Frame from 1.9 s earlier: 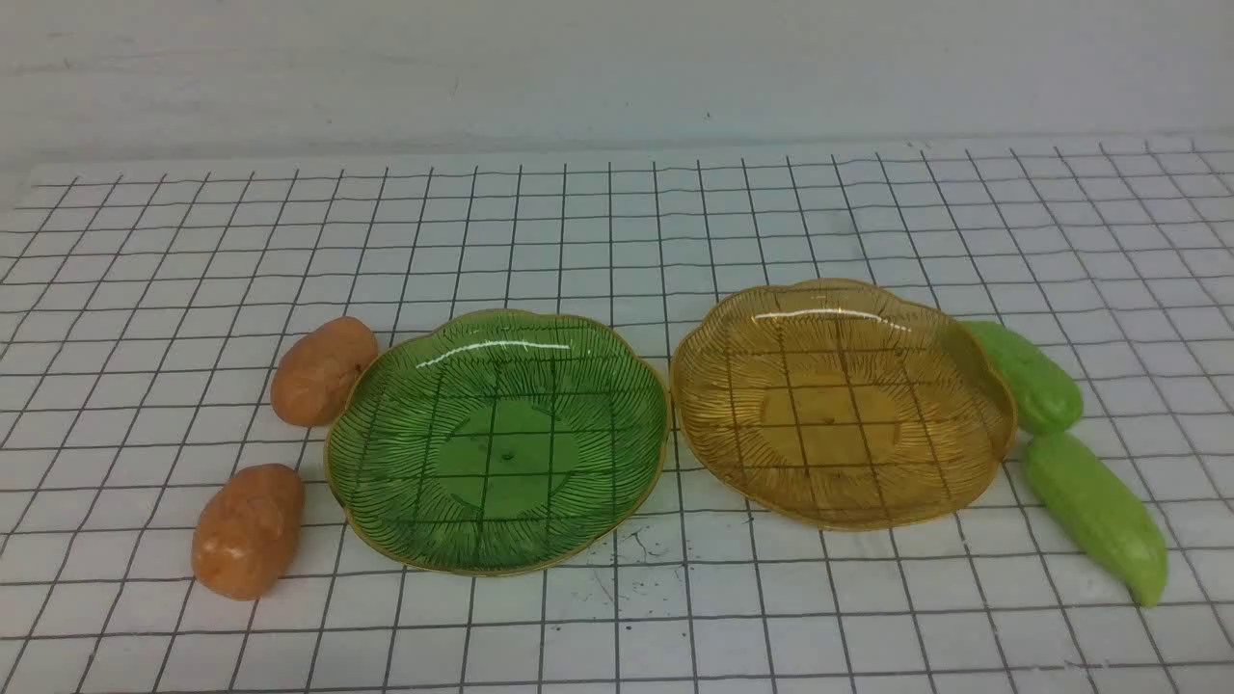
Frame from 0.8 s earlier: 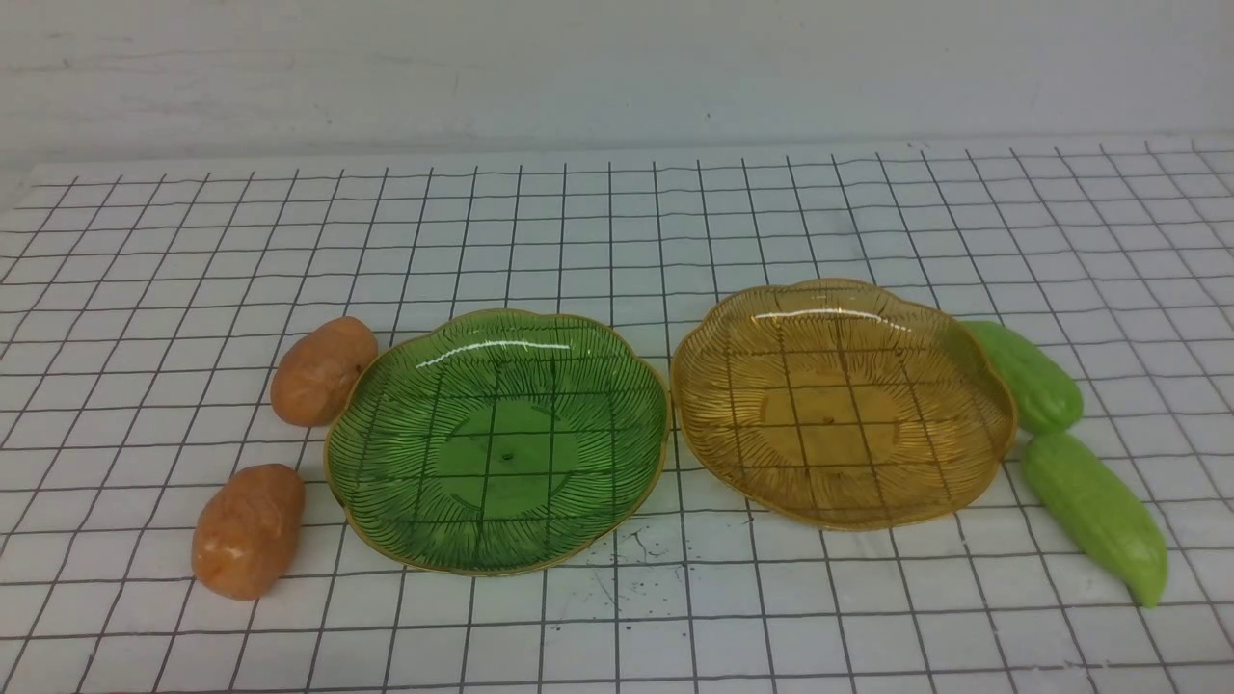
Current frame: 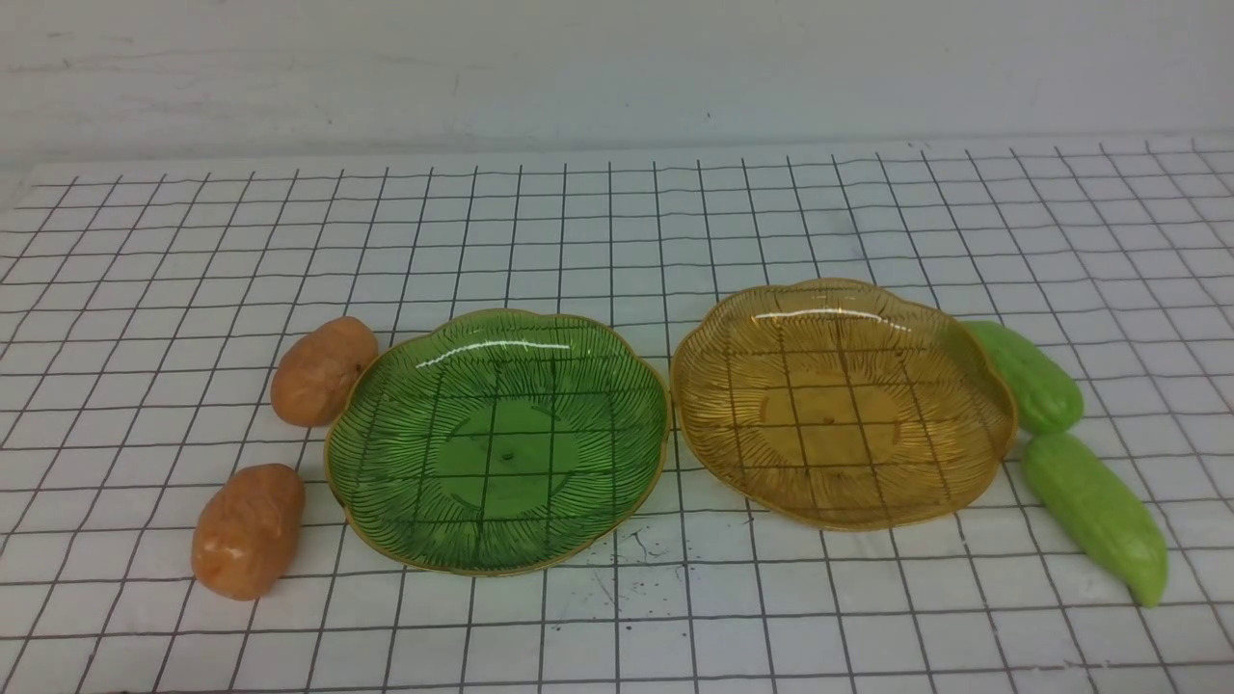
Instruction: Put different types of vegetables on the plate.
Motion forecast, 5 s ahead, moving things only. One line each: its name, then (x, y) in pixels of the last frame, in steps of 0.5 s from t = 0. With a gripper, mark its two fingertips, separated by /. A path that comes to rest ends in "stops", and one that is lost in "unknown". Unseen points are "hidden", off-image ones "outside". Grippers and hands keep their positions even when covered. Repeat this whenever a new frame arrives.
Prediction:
green gourd: (1095, 515) (1095, 515) (1095, 515) (1095, 515) (1095, 515) (1095, 515) (1168, 414) (850, 330) (805, 406) (791, 447) (784, 451)
robot's left gripper: outside (166, 661)/(166, 661) (215, 636)/(215, 636) (289, 689)/(289, 689) (288, 665)/(288, 665) stops
robot's right gripper: outside outside outside outside (1100, 485)/(1191, 476) (1071, 553)/(1148, 540) (1149, 457)/(1216, 450) (832, 361)/(880, 362) (798, 372)/(880, 370) (982, 287)/(1029, 282) (1121, 347)/(1131, 347)

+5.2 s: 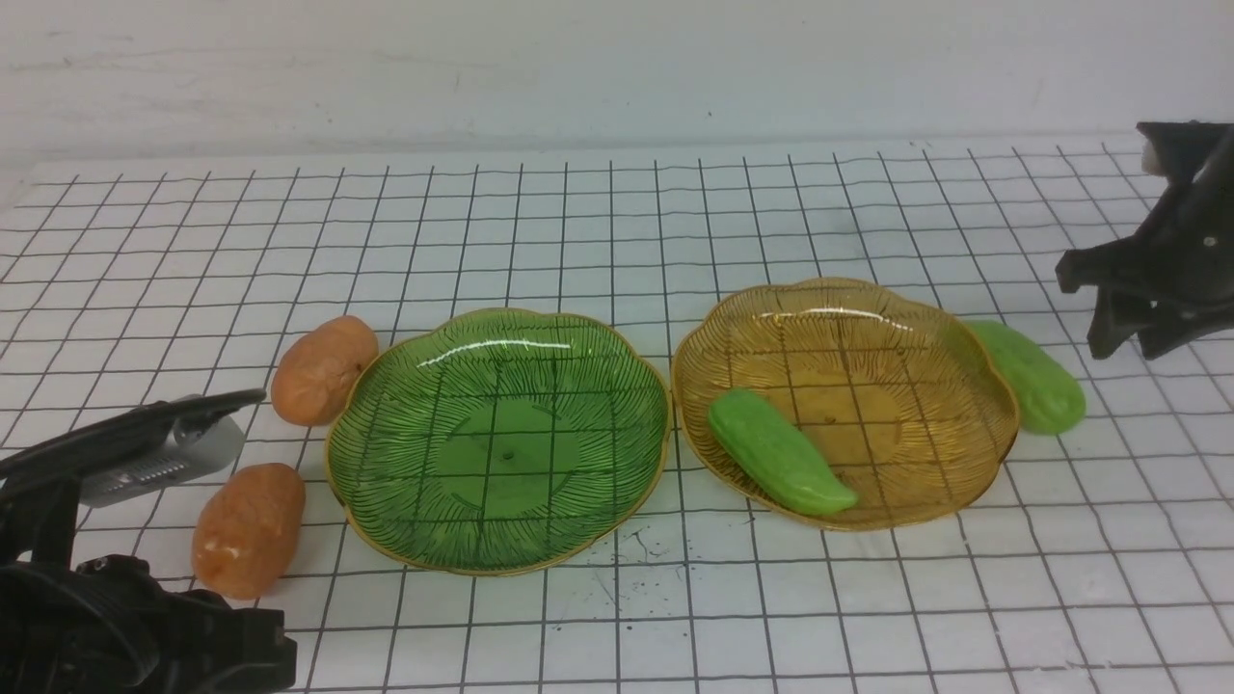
green gourd: (1018, 376) (1018, 376) (1030, 368) (1053, 360) (968, 360) (884, 360) (844, 345) (850, 328) stops
robot's left gripper: (286, 666)/(286, 666) (287, 666)/(287, 666) (287, 667)/(287, 667) (288, 675)/(288, 675) (288, 676)/(288, 676) (270, 683)/(291, 680) (139, 651)/(216, 635) (111, 587)/(186, 562) (193, 517)/(267, 504) (205, 504)/(298, 493) (232, 531)/(297, 522)
robot's right gripper: (1100, 350)/(1144, 350) (1031, 399)/(1117, 403) (1027, 411)/(1097, 413) (1087, 416)/(1136, 410) (1042, 274)/(1094, 283) (893, 369)/(946, 360) (897, 372)/(965, 359) (997, 311)/(998, 311) (1067, 458)/(1067, 458) (1066, 463)/(1066, 463) (1058, 463)/(1058, 463)

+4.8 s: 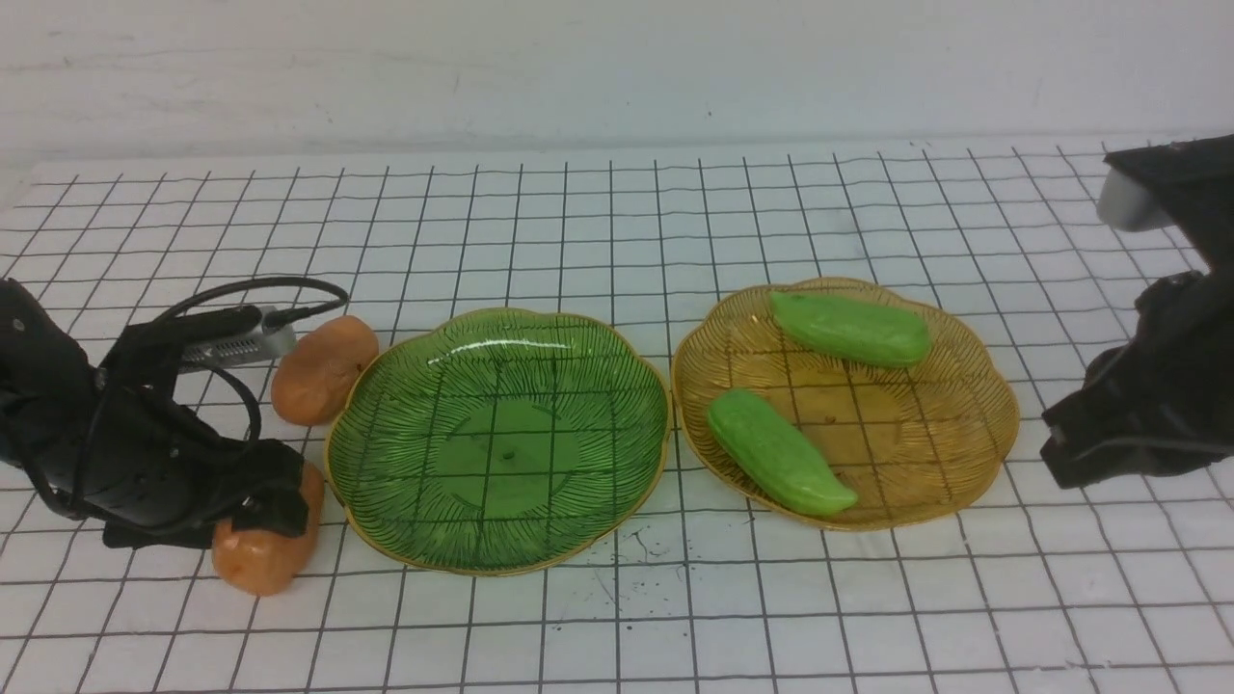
brown potato: (268, 526) (258, 499) (391, 322) (519, 386) (541, 453) (535, 457) (552, 464) stops
brown potato: (324, 370) (324, 370) (324, 370) (324, 370) (324, 370) (324, 370) (329, 370) (310, 362) (374, 316) (432, 416) (442, 435)
robot's left gripper: (225, 531)/(299, 522) (220, 505)/(285, 498) (349, 337)/(408, 312) (492, 379)/(552, 362) (463, 342)/(535, 329) (300, 297)/(367, 290) (307, 345)/(372, 340) (297, 330)/(354, 332) (360, 281)/(418, 277) (414, 388)/(479, 381) (406, 355)/(477, 346)
robot's right gripper: (1062, 463)/(1062, 463) (1058, 464)/(1058, 464) (1055, 464)/(1055, 464) (1053, 464)/(1053, 464) (1050, 464)/(1050, 464) (1050, 465)/(1050, 465) (1047, 459)/(1047, 459) (1047, 459)/(1047, 459) (1046, 459)/(1046, 459) (1047, 461)/(1047, 461) (1202, 433)/(1202, 433)

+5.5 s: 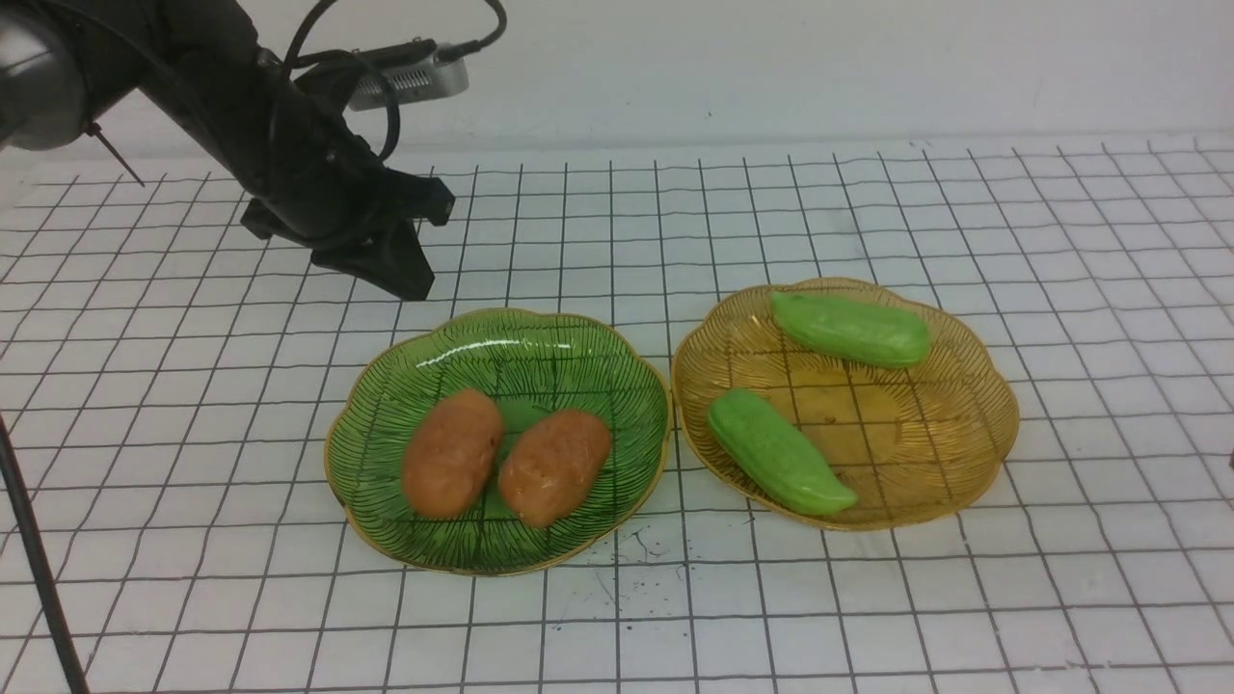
robot's left gripper: (423, 290)/(424, 290) (423, 290)/(423, 290) (361, 169)/(361, 169) (333, 126)/(333, 126) (271, 46)/(271, 46) outside (38, 592)/(38, 592) outside (35, 584)/(35, 584) (94, 692)/(94, 692) outside

